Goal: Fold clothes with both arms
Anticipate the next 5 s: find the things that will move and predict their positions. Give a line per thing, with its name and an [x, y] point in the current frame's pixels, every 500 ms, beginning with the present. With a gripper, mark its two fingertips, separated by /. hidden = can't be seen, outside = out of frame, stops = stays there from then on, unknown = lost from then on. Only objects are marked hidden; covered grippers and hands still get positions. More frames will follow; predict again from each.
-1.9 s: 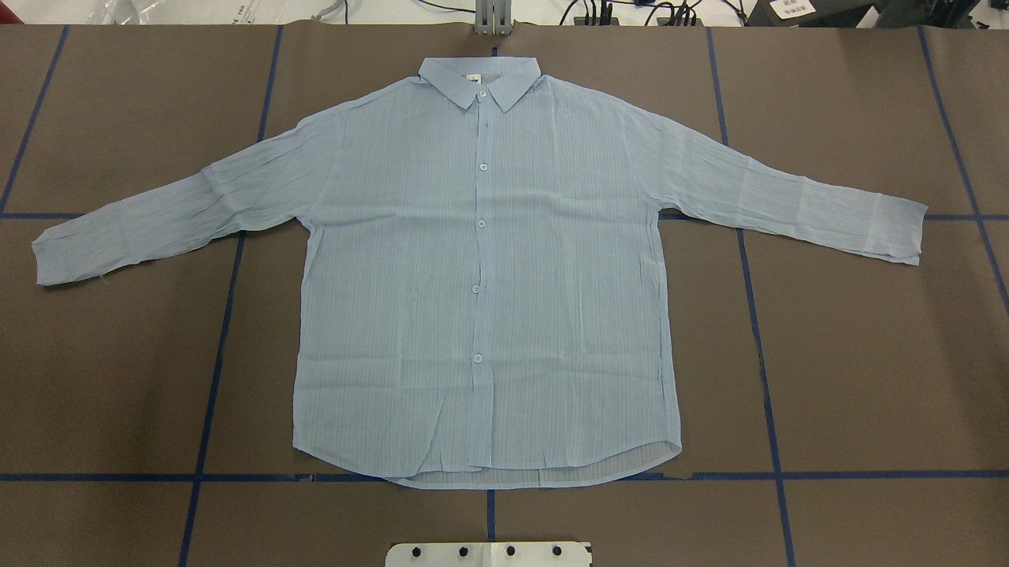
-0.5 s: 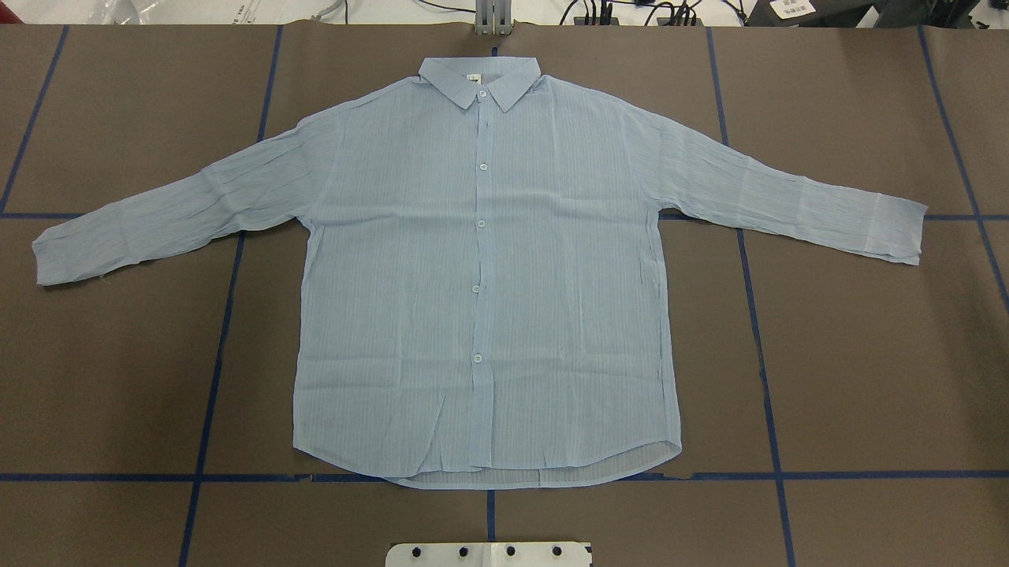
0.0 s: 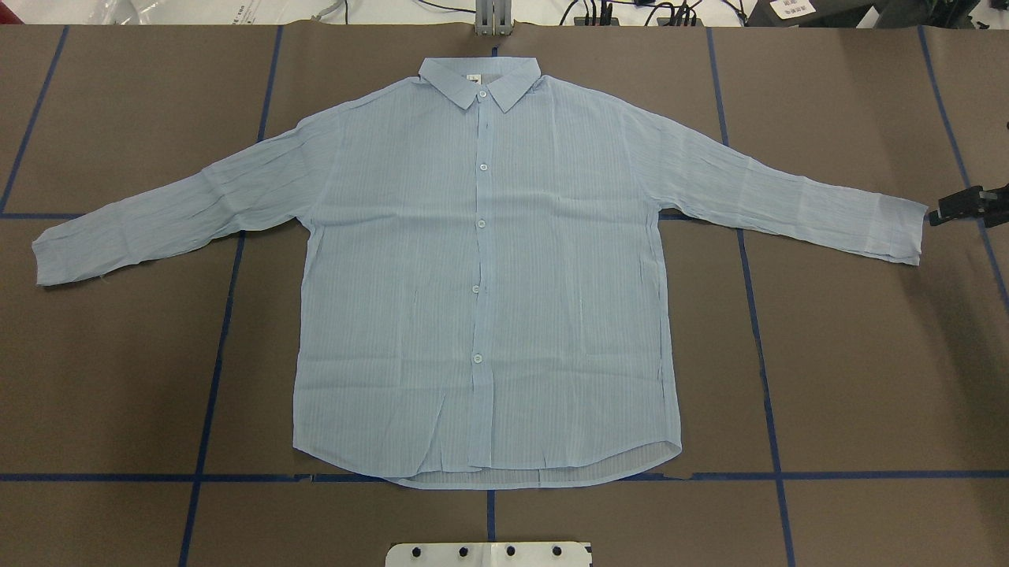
light blue shirt: [481, 271] [481, 271] [481, 271] [481, 271] [481, 271] [481, 271] [481, 270] [479, 269] [474, 269] [464, 271] [456, 274]
robot's right gripper: [933, 221]/[984, 222] [902, 238]/[951, 238] [895, 246]/[939, 245] [898, 249]/[926, 248] [898, 251]/[923, 250] [898, 248]/[915, 248] [905, 245]/[906, 245] [906, 216]/[907, 216] [841, 134]/[842, 134] [669, 65]/[670, 65] [521, 74]/[522, 74]

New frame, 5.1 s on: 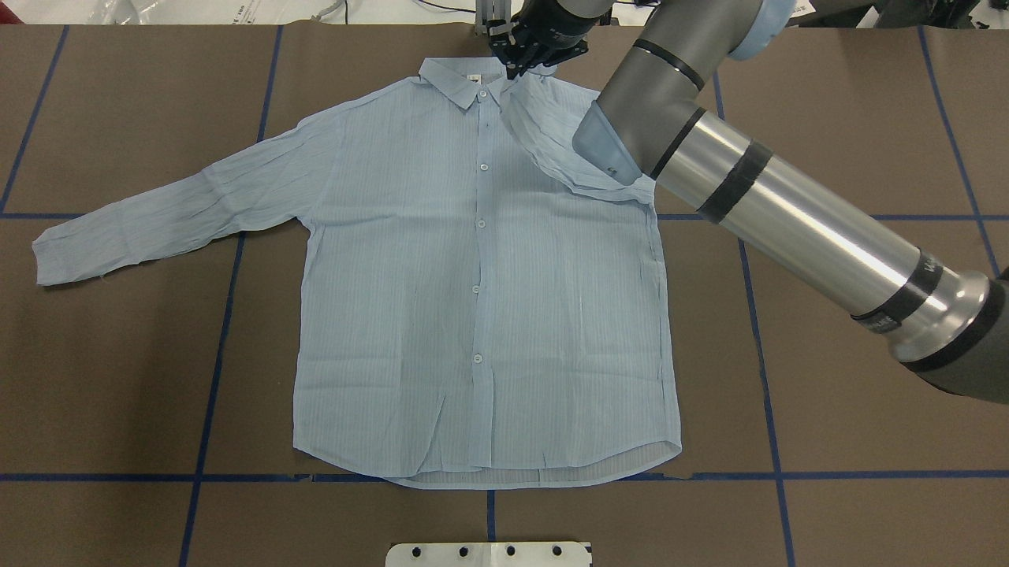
robot's left gripper: outside outside outside outside outside outside outside/[32, 243] [10, 278]/[53, 262] [21, 289]/[60, 275] stops
robot's right gripper: [512, 76]/[513, 76] [469, 105]/[470, 105] [415, 135]/[433, 133] [367, 141]/[426, 133] [388, 131]/[452, 125] [491, 125]/[558, 117] [620, 139]/[687, 123] [666, 149]/[731, 134] [671, 152]/[737, 137] stops

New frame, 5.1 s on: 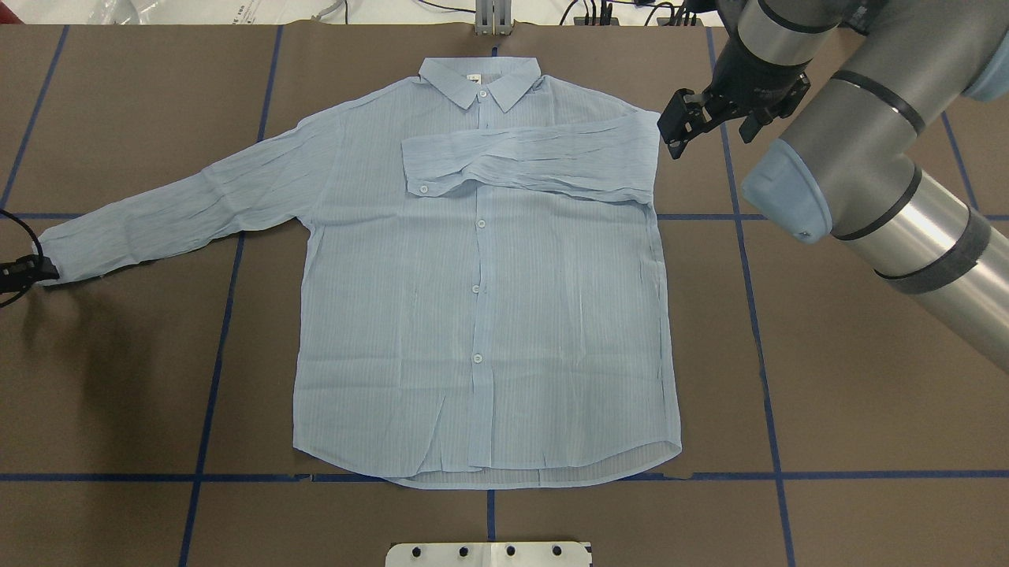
light blue shirt: [456, 276] [456, 276] [456, 276] [456, 276] [456, 276] [456, 276] [459, 276] [470, 277] [479, 280] stops
robot's left gripper: [25, 286]/[56, 275] [31, 283]/[54, 276] [32, 283]/[54, 276] [34, 285]/[55, 278] [44, 281]/[50, 279] [56, 273]/[56, 273] [102, 218]/[102, 218] [217, 118]/[218, 118] [374, 71]/[375, 71] [468, 96]/[469, 95] [508, 125]/[509, 125]
robot's right gripper: [675, 155]/[740, 140] [680, 159]/[745, 144] [682, 160]/[747, 145] [683, 161]/[748, 146] [684, 160]/[749, 146] [690, 160]/[756, 145] [736, 166]/[802, 152] [818, 171]/[883, 152] [893, 174]/[956, 156] [905, 180]/[968, 163] [910, 187]/[973, 172]

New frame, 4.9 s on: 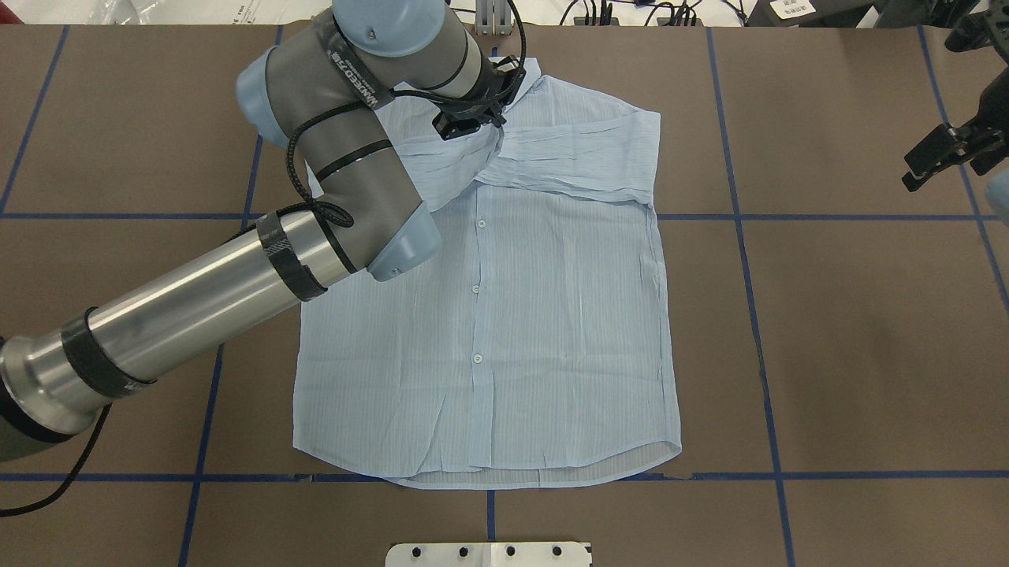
robot's left gripper: [500, 121]/[500, 121] [566, 172]/[569, 170] [531, 202]/[578, 178] [468, 217]/[522, 196] [350, 253]/[411, 240] [278, 280]/[343, 268] [266, 287]/[332, 275] stops
robot's right gripper: [909, 186]/[973, 171] [908, 185]/[971, 170] [892, 180]/[955, 168] [826, 180]/[890, 179] [759, 234]/[825, 232] [689, 340]/[756, 339] [670, 418]/[732, 418] [650, 444]/[711, 442] [649, 449]/[701, 447] [654, 433]/[699, 433] [648, 434]/[690, 435]

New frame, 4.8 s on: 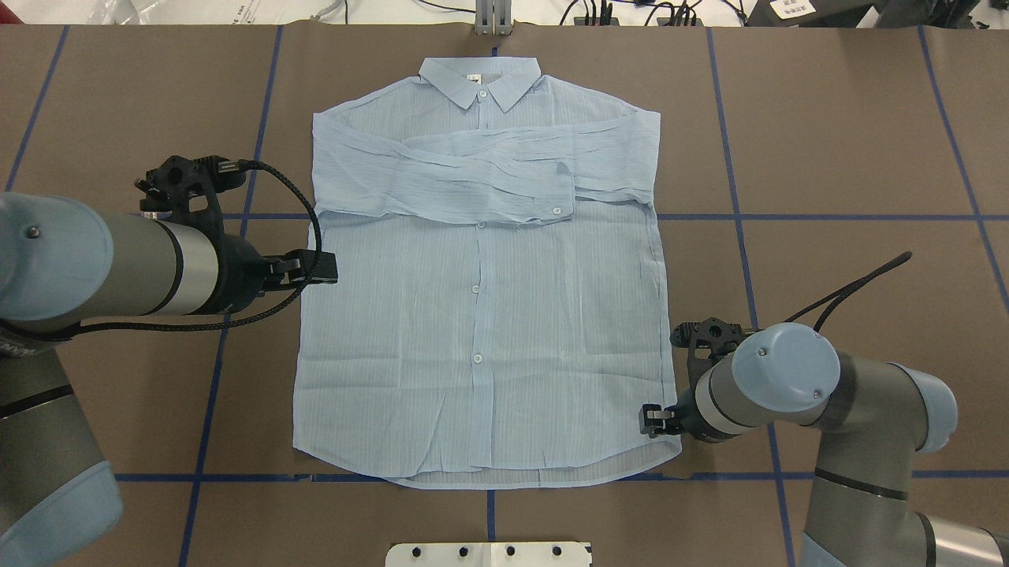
robot's right gripper: [650, 432]/[691, 433] [648, 436]/[688, 437] [651, 439]/[687, 440] [657, 439]/[688, 441] [670, 436]/[679, 436] [674, 434]/[676, 434] [660, 433]/[691, 435] [662, 435]/[692, 437] [663, 436]/[691, 438] [665, 437]/[685, 439] [672, 436]/[672, 436]

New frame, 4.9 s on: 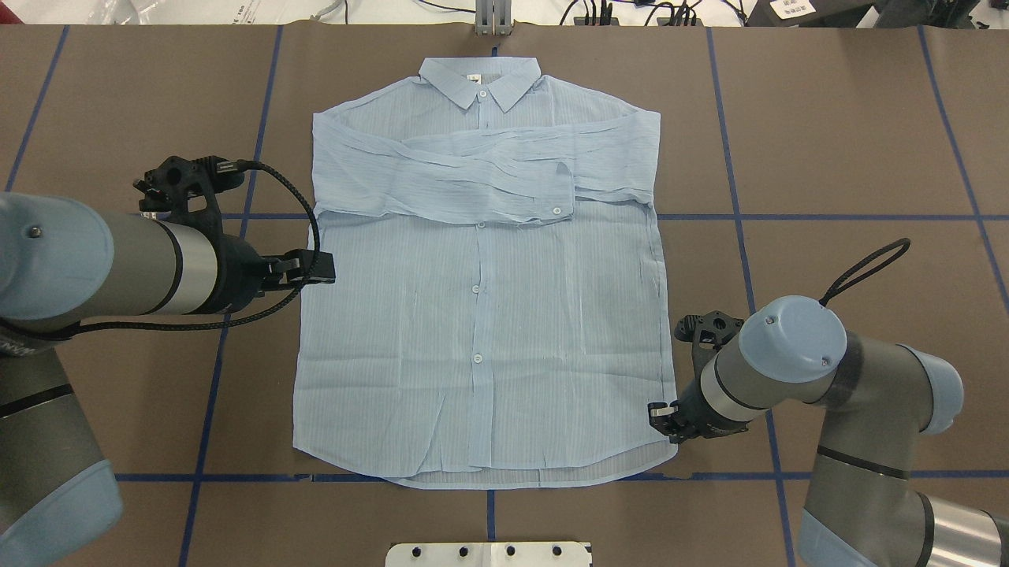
robot's left gripper: [266, 288]/[330, 276] [264, 296]/[328, 283] [284, 392]/[344, 372] [272, 439]/[328, 423] [265, 444]/[317, 430] [275, 445]/[322, 433] [288, 443]/[328, 433] [290, 442]/[324, 434] stops
robot's right gripper: [673, 437]/[673, 437] [665, 428]/[665, 428] [662, 412]/[662, 412] stops

